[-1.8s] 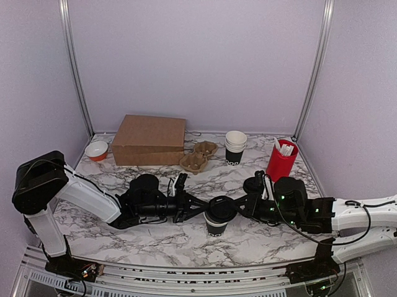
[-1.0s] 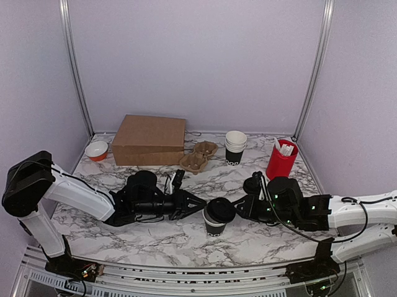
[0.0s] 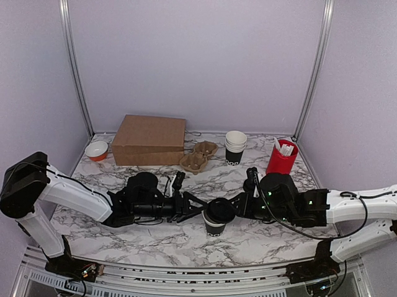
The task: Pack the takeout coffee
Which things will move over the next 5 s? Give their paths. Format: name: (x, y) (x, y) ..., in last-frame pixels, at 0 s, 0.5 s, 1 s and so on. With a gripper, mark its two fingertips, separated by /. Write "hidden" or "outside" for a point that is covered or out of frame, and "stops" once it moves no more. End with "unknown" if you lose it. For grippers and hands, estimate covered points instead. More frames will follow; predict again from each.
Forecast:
black plastic cup lid: (221, 210) (218, 210) (218, 211) (215, 210) (213, 210) (213, 209) stops
robot's left gripper: (201, 211)/(207, 206) (201, 216)/(209, 211) (205, 213)/(212, 208) (201, 215)/(209, 211) (199, 213)/(209, 209) (198, 211)/(208, 208) (197, 210)/(207, 207) (193, 201)/(204, 199) (202, 202)/(208, 201) stops
robot's right gripper: (227, 203)/(233, 205) (225, 204)/(231, 205) (223, 206)/(229, 207) (219, 206)/(226, 206) (219, 203)/(228, 203) (218, 203)/(227, 201) (217, 203)/(225, 202) (216, 204)/(224, 203) (215, 204)/(223, 203) (215, 204)/(222, 202) (211, 205)/(220, 204)

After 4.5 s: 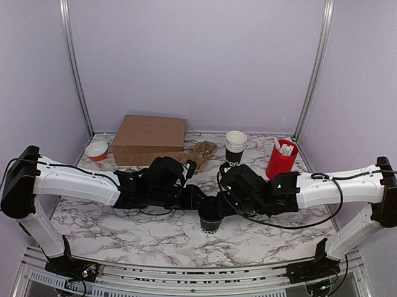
robot's left gripper: (202, 202)/(208, 202) (202, 202)/(209, 202) (203, 201)/(211, 202) (202, 197)/(213, 199) (194, 217)/(204, 220) (192, 223)/(203, 225) (191, 220)/(202, 221) (186, 214)/(197, 215) (193, 207)/(203, 207) (192, 201)/(203, 202) (188, 195)/(196, 196)
robot's right gripper: (214, 204)/(222, 202) (211, 205)/(220, 204) (212, 208)/(222, 206) (214, 205)/(227, 204) (215, 195)/(228, 191) (208, 195)/(218, 188) (206, 200)/(215, 194) (209, 199)/(216, 195) (219, 198)/(228, 194) stops

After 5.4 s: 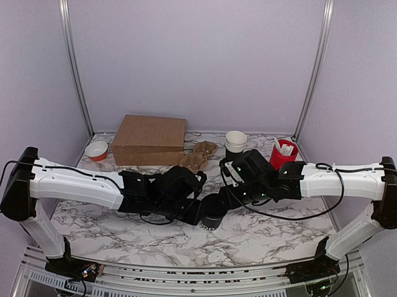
robot's left gripper: (200, 213)/(205, 214) (196, 207)/(202, 208) (202, 217)/(208, 219) (205, 196)/(212, 198) (204, 223)/(210, 226) (210, 192)/(217, 195) (210, 205)/(216, 209) (213, 206)/(220, 210) (207, 191)/(215, 196) (206, 230)/(213, 234) (206, 173)/(216, 177)

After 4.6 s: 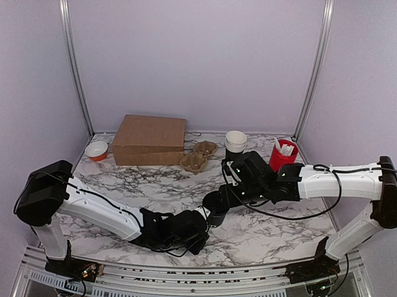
robot's left gripper: (201, 232)/(208, 237) (211, 182)/(220, 186) (202, 211)/(210, 216) (212, 203)/(221, 207) (201, 195)/(211, 199) (198, 203)/(208, 206) (195, 219)/(203, 221) (196, 220)/(204, 222) (189, 204)/(197, 205) (195, 209)/(203, 210) (195, 213)/(203, 214)
robot's right gripper: (216, 199)/(227, 196) (216, 199)/(227, 197) (216, 198)/(227, 196) (216, 199)/(227, 196) (217, 200)/(228, 198) (231, 184)/(242, 183) (232, 190)/(243, 190) (224, 213)/(234, 211) (221, 221)/(231, 219) (230, 185)/(240, 184) (218, 185)/(226, 182)

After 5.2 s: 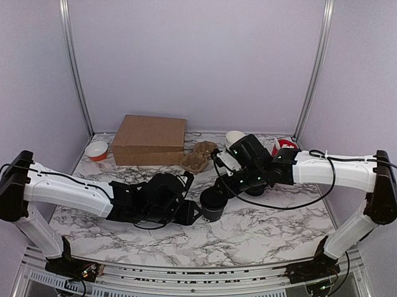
black paper coffee cup: (213, 205) (210, 210) (207, 214) (206, 215) (206, 215) (206, 213) (206, 211) (209, 210) (212, 210) stops
black plastic cup lid: (213, 198) (211, 202) (208, 206) (207, 207) (207, 207) (207, 205) (206, 204) (210, 203) (213, 203) stops
robot's left gripper: (193, 212)/(202, 213) (190, 208)/(199, 209) (188, 203)/(196, 204) (187, 204)/(196, 205) (191, 205)/(200, 206) (191, 205)/(200, 206) (189, 202)/(199, 204) (196, 199)/(205, 202) (199, 200)/(207, 202) stops
robot's right gripper: (213, 190)/(221, 187) (214, 195)/(221, 193) (209, 204)/(218, 203) (224, 194)/(233, 194) (220, 203)/(228, 202) (220, 203)/(226, 203) (215, 205)/(221, 205) (215, 203)/(222, 202) (229, 192)/(236, 193) (226, 198)/(232, 198) (224, 200)/(230, 200)

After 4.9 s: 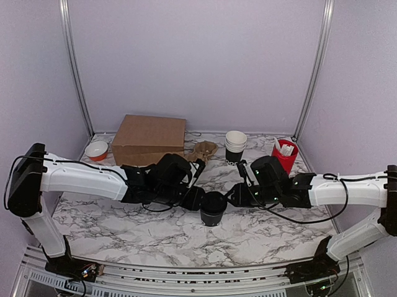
robot's left gripper: (200, 199)/(208, 202) (199, 198)/(208, 201) (200, 198)/(209, 201) (193, 190)/(204, 193) (191, 202)/(200, 202) (193, 203)/(202, 203) (194, 202)/(203, 202) (194, 200)/(203, 201) (182, 178)/(193, 179) (156, 178)/(175, 180) (131, 161)/(154, 165)
robot's right gripper: (225, 198)/(230, 199) (223, 200)/(229, 200) (230, 201)/(236, 201) (230, 197)/(236, 197) (229, 199)/(235, 199) (227, 202)/(233, 202) (226, 203)/(232, 204) (228, 203)/(234, 204) (226, 193)/(240, 192) (203, 207)/(223, 196) (206, 212)/(225, 198)

